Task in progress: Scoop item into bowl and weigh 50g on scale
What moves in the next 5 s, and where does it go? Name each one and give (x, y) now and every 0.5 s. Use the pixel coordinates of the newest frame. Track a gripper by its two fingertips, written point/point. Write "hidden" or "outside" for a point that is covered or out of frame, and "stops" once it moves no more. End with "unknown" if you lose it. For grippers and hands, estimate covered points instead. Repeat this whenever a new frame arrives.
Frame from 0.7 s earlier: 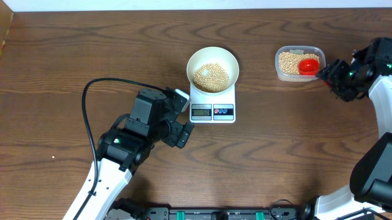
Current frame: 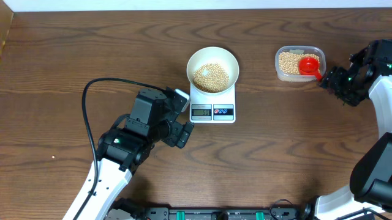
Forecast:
robot's right gripper: (320, 82)/(338, 94) (321, 78)/(346, 90) (346, 54)/(383, 66) (343, 75)/(381, 88) (341, 80)/(378, 93) (329, 79)/(370, 82) (311, 105)/(351, 104) (302, 117)/(339, 117) (295, 122)/(330, 122) stops

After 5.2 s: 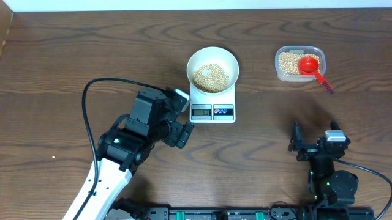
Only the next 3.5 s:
robot's left gripper: (168, 109)/(192, 125) (167, 108)/(191, 124) (127, 112)/(161, 127) (119, 115)/(154, 124) (121, 117)/(152, 122) (123, 121)/(153, 126) stops

